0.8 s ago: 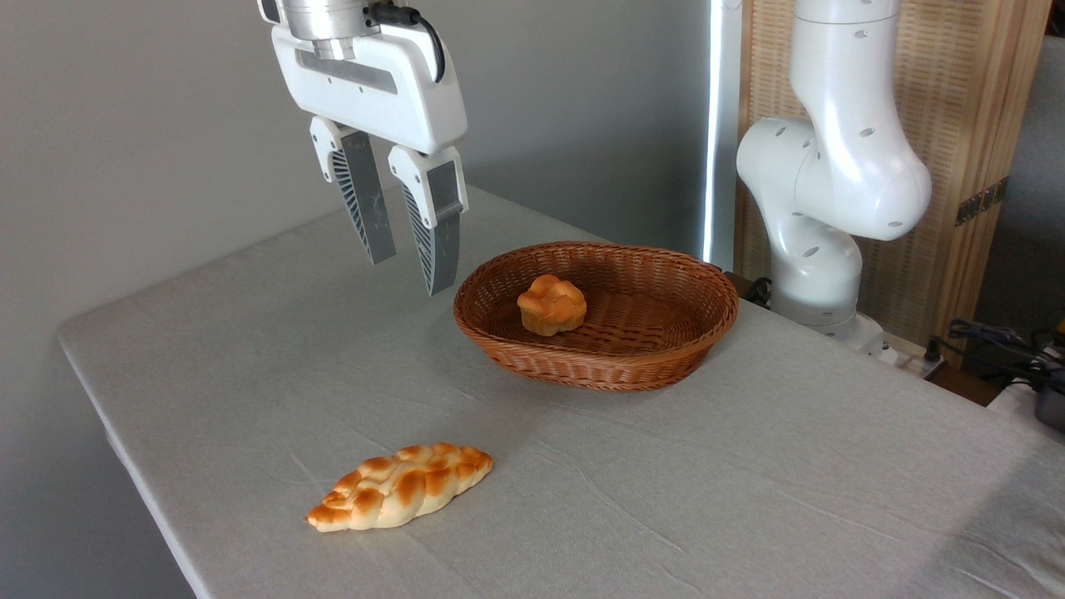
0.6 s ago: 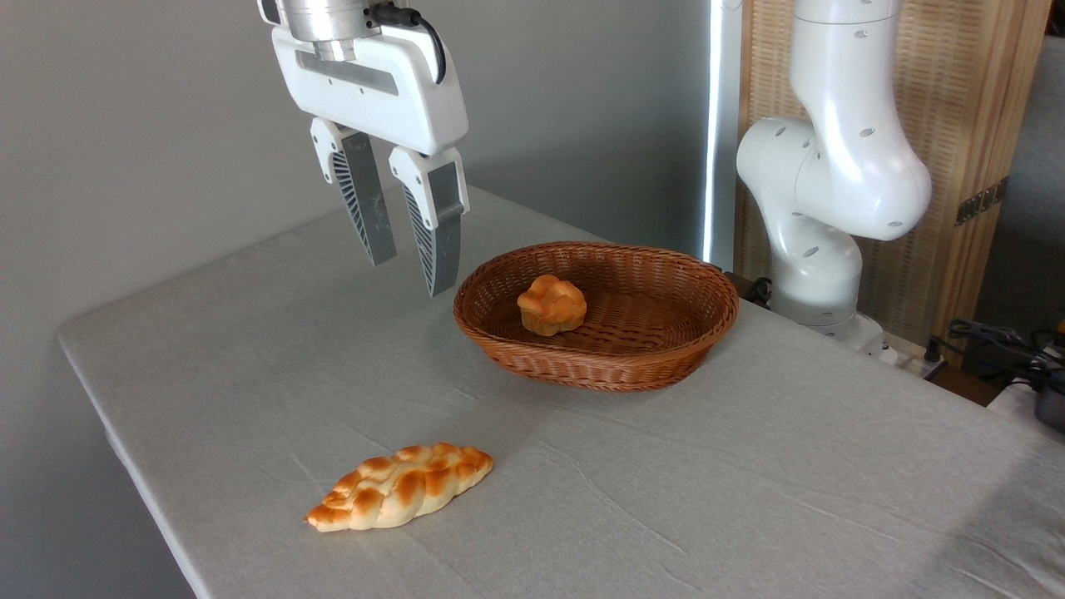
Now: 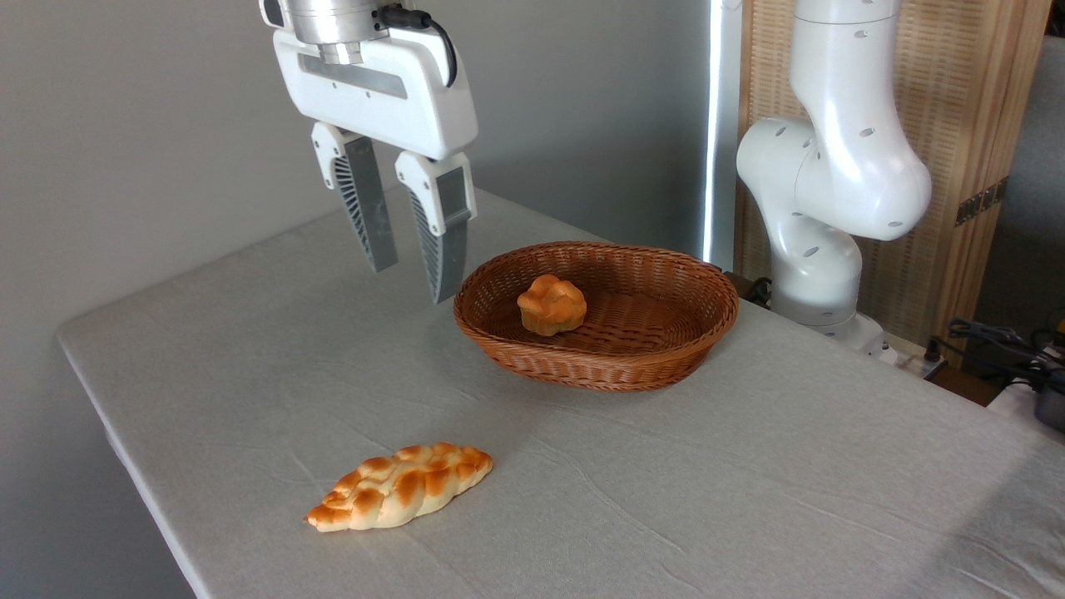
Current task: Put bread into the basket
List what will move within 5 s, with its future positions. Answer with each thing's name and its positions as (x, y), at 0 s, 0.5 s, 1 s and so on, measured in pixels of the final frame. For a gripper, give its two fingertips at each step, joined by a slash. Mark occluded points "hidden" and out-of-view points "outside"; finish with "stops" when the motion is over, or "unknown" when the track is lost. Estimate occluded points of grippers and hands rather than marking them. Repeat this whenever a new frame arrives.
braided bread loaf: (401, 488) (401, 488) (401, 488) (401, 488) (401, 487) (403, 465) (475, 286) (589, 292) (616, 301) (626, 310) (629, 326)
robot gripper with grey fingers: (386, 268)/(446, 299) (397, 346)/(434, 389) (404, 414)/(429, 462) (407, 460)/(425, 507) (404, 471)/(418, 509) (409, 458)/(417, 474) (477, 276)/(498, 290) (591, 285)/(605, 295) (617, 297)/(631, 307) (623, 305)/(643, 320) (605, 293)/(642, 323)

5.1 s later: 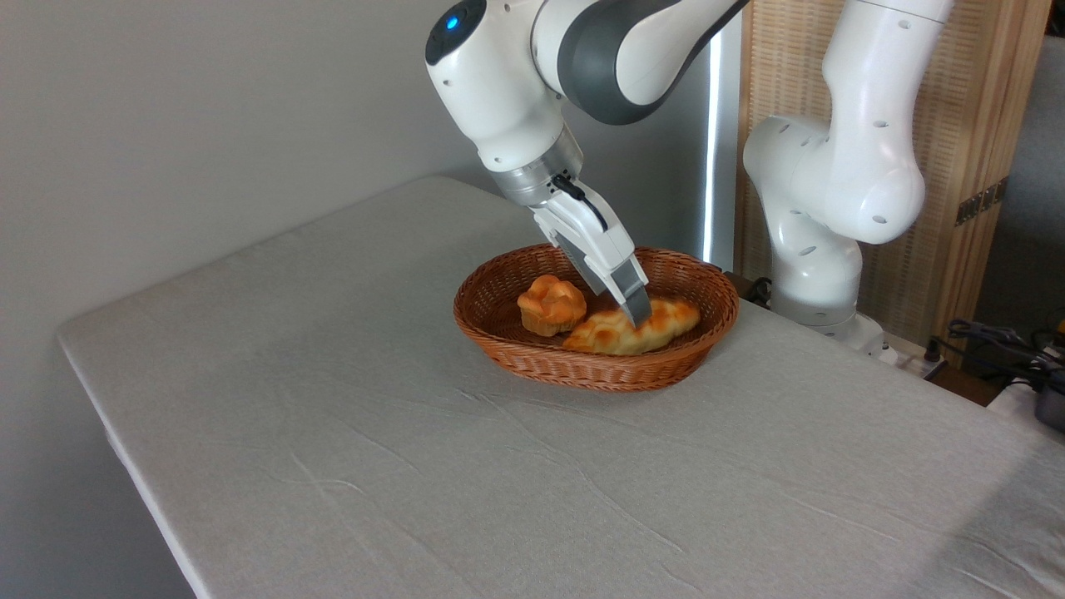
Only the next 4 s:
robot gripper with grey fingers: (602, 291)/(642, 323) (546, 265)/(589, 296) (438, 266)/(496, 308) (396, 272)/(463, 313) (385, 275)/(451, 315) (385, 273)/(446, 314) (389, 273)/(446, 313) (395, 278)/(452, 315) (405, 284)/(462, 319)

